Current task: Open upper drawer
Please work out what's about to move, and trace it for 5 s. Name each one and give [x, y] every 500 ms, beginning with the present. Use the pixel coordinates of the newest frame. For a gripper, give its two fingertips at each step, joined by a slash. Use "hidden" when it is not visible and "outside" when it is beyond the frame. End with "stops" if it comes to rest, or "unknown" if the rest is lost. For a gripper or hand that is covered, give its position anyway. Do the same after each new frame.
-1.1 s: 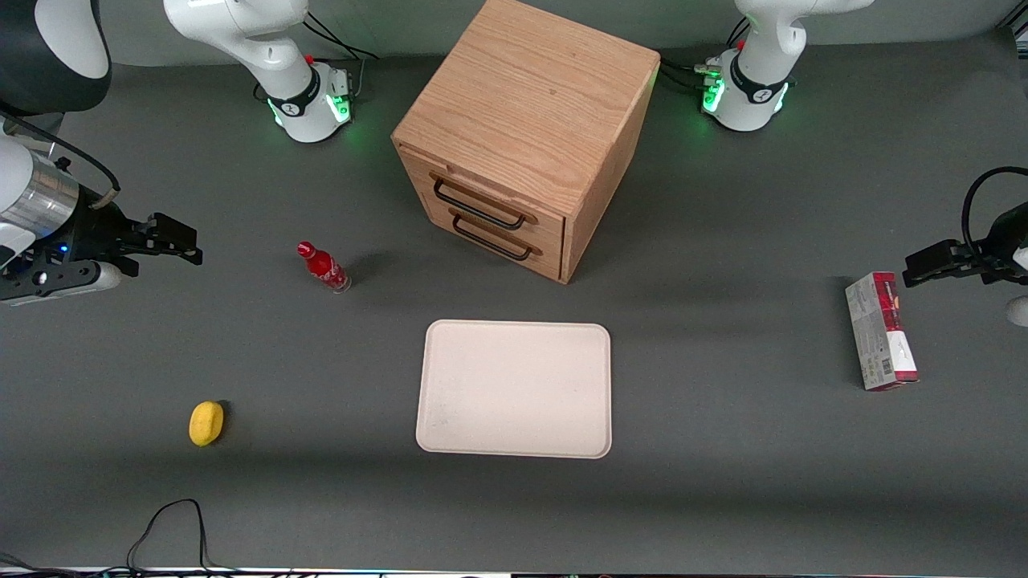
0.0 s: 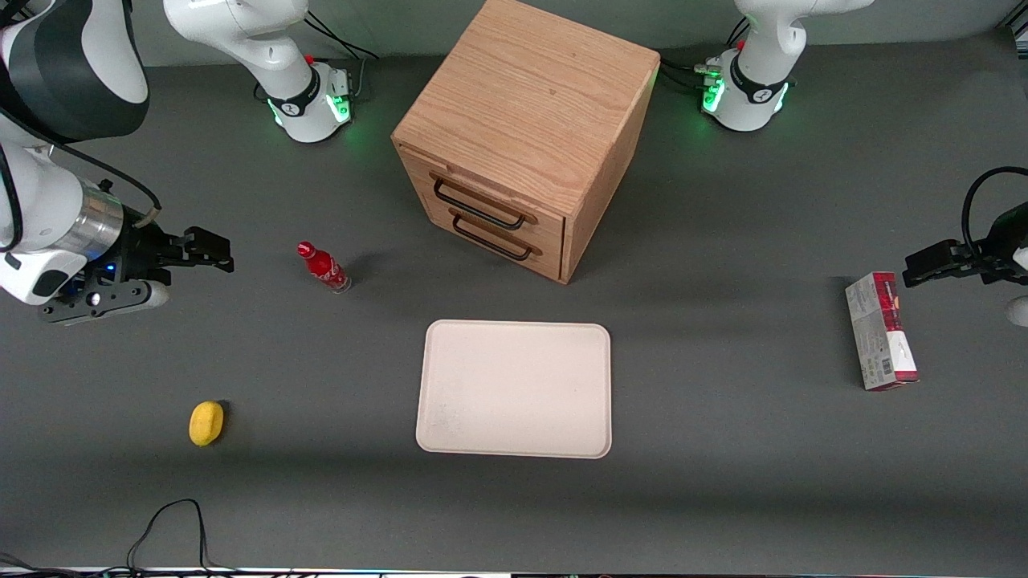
upper wooden drawer with black handle: [520, 132] [520, 132] [520, 132] [518, 137] [516, 141] [516, 141] [516, 141] [512, 147] [508, 154] [498, 171] [491, 182]
gripper: [173, 279]/[231, 266] [228, 287]/[285, 276] [330, 279]/[384, 257] [373, 287]/[419, 253] [426, 273]/[463, 233] [445, 265]/[477, 223] [446, 262]/[477, 223] [443, 263]/[474, 224] [442, 280]/[472, 240] [427, 295]/[457, 255] [419, 308]/[448, 266]

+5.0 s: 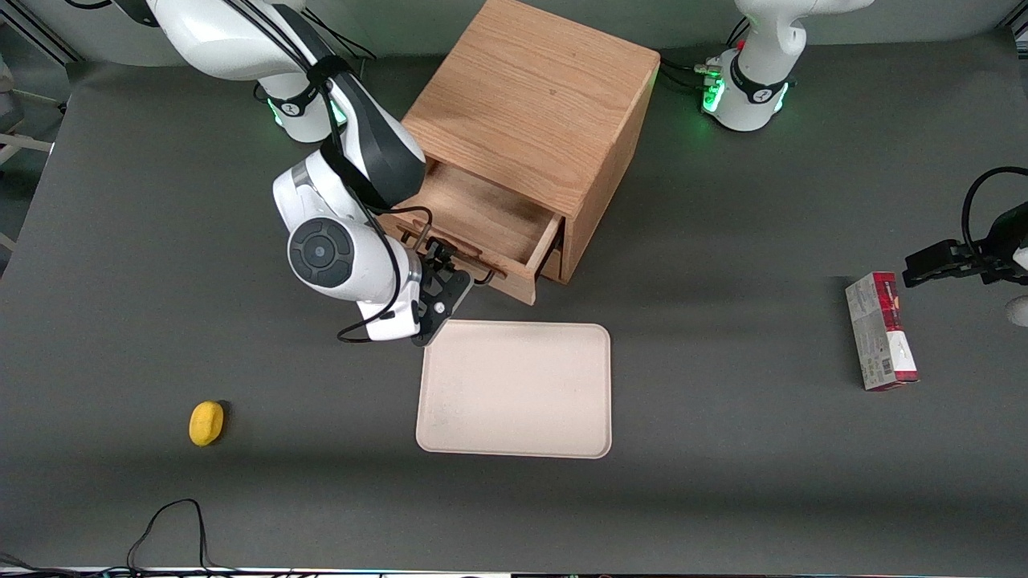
upper wooden drawer with black handle: [491, 181] [483, 197] [474, 214] [466, 229] [459, 241] [452, 253] [448, 260] stops
gripper: [419, 307]/[449, 266] [412, 327]/[441, 285] [396, 344]/[427, 302] [388, 356]/[420, 314] [373, 372]/[406, 330] [368, 385]/[402, 343] [365, 390]/[399, 348] [351, 375]/[385, 332] [318, 329]/[352, 282] [229, 279]/[274, 239] [146, 242]/[201, 223]

